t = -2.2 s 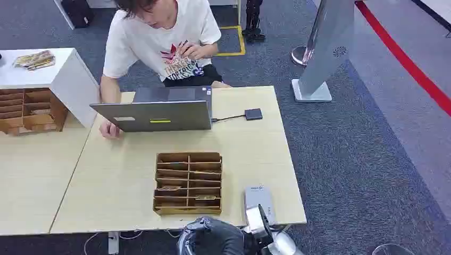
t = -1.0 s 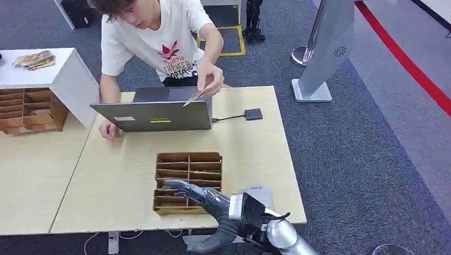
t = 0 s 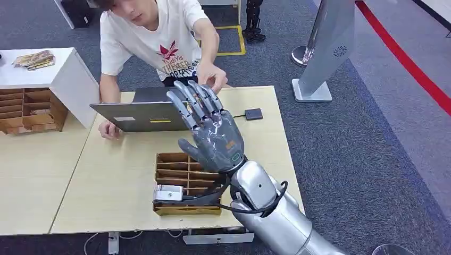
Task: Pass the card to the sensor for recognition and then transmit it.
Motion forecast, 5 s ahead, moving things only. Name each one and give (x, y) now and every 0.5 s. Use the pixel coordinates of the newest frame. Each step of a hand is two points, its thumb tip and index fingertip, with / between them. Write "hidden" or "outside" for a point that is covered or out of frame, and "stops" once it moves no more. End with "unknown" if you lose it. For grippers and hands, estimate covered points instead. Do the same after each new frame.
yellow printed card: (195, 102) (189, 111) (184, 119) (180, 131) (180, 148) (203, 167) (235, 180) (249, 183) (252, 184) (256, 186) (258, 190)
robot hand: (179, 142)/(168, 92) (180, 137)/(170, 103) (180, 133)/(172, 114) (183, 134)/(177, 125) (189, 144)/(185, 136) (213, 162)/(210, 153) (243, 177)/(240, 168) (253, 181)/(249, 172) (251, 182)/(247, 173) (254, 185)/(251, 176) (256, 189)/(252, 182)
human hand on the right: (201, 92)/(209, 95) (198, 100)/(207, 103) (195, 108)/(204, 111) (199, 104)/(207, 107) (212, 79)/(220, 82) (216, 79)/(223, 81) (214, 86)/(222, 87) stops

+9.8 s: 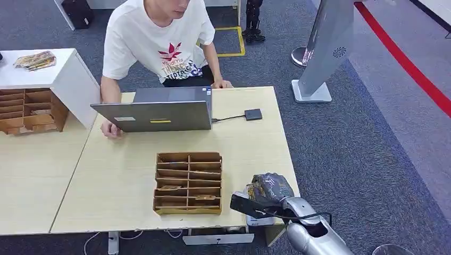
yellow printed card: (259, 192) (259, 192) (259, 192) (259, 192) (259, 192) (259, 191) (259, 191) (259, 187) (260, 166) (246, 135) (232, 103)
robot hand: (256, 192)/(253, 184) (256, 192)/(253, 184) (256, 192)/(253, 184) (256, 192)/(253, 184) (256, 192)/(253, 184) (256, 192)/(253, 184) (256, 192)/(253, 183) (258, 187)/(254, 179) (263, 166)/(261, 158) (251, 134)/(249, 126) (236, 101)/(235, 93)
human hand on the left: (121, 131)/(116, 136) (121, 131)/(116, 136) (121, 131)/(116, 136) (121, 131)/(116, 136) (121, 131)/(116, 136) (121, 131)/(116, 136) (121, 131)/(116, 136) (128, 123)/(124, 128) (166, 83)/(168, 89) (175, 72)/(177, 79) (174, 69)/(175, 77)

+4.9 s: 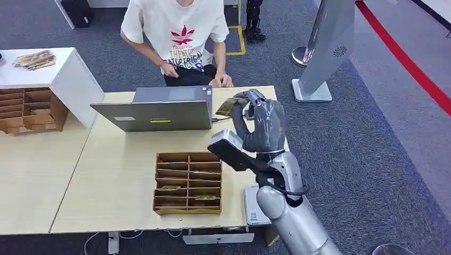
yellow printed card: (231, 107) (234, 85) (229, 77) (220, 79) (215, 81) (218, 82) stops
robot hand: (237, 106)/(235, 97) (235, 84)/(235, 74) (227, 87)/(231, 65) (214, 106)/(225, 66) (198, 139)/(225, 85) (194, 180)/(213, 124) (193, 197)/(203, 154) (198, 180)/(193, 174) (195, 182)/(192, 171) (195, 185)/(192, 174) (190, 186)/(187, 162)
human hand on the left: (176, 68)/(177, 77) (166, 71)/(167, 78) (161, 73)/(161, 79) (161, 73)/(157, 79) (171, 71)/(163, 80) (184, 68)/(182, 76) (192, 65)/(194, 72) (192, 61)/(195, 70) (197, 56)/(201, 70) (197, 55)/(198, 68) (203, 53)/(198, 67)
human hand on the right: (214, 83)/(223, 87) (223, 73)/(231, 77) (224, 71)/(231, 74) (219, 74)/(225, 76) (215, 77)/(220, 80) (217, 80)/(222, 83) stops

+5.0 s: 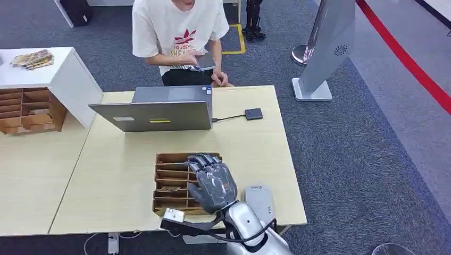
yellow printed card: hidden hidden (205, 174) (205, 174) (205, 174) (205, 174) (205, 174) (206, 174) (210, 167) (221, 144) (231, 129)
robot hand: (190, 186)/(187, 162) (192, 185)/(187, 167) (194, 185)/(190, 168) (196, 182)/(194, 168) (202, 177)/(199, 166) (205, 176)/(202, 164) (206, 178)/(203, 166) (207, 177)/(205, 169) (211, 172)/(209, 164) (223, 152)/(222, 145) (233, 142)/(233, 133)
human hand on the left: (203, 53)/(198, 67) (200, 50)/(198, 65) (199, 52)/(195, 68) (199, 52)/(196, 67) (195, 52)/(195, 65) (194, 50)/(196, 63) (194, 58)/(202, 70) (193, 59)/(201, 70) (193, 58)/(200, 68) (192, 51)/(194, 63) (192, 46)/(190, 61)

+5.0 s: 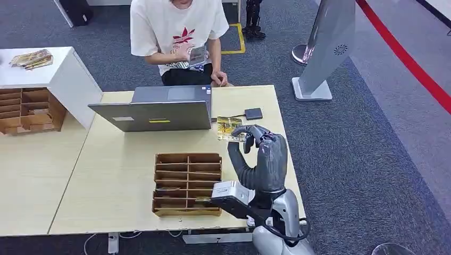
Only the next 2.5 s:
yellow printed card: (219, 82) (223, 82) (233, 97) hidden hidden hidden
yellow printed card: (231, 129) (233, 130) (212, 120) (217, 100) (221, 80) (224, 68)
robot hand: (233, 142)/(233, 133) (235, 142)/(234, 134) (214, 132)/(214, 123) (215, 109)/(213, 99) (216, 86)/(213, 75) (217, 73)/(213, 60)
human hand on the left: (192, 46)/(190, 61) (191, 51)/(187, 64) (175, 63)/(178, 72) (166, 62)/(172, 71) (156, 61)/(165, 69) (150, 61)/(161, 68)
human hand on the right: (218, 82)/(223, 85) (222, 79)/(228, 80) (233, 90)/(240, 92) (230, 79)/(237, 81) (226, 67)/(235, 70) (224, 60)/(234, 64)

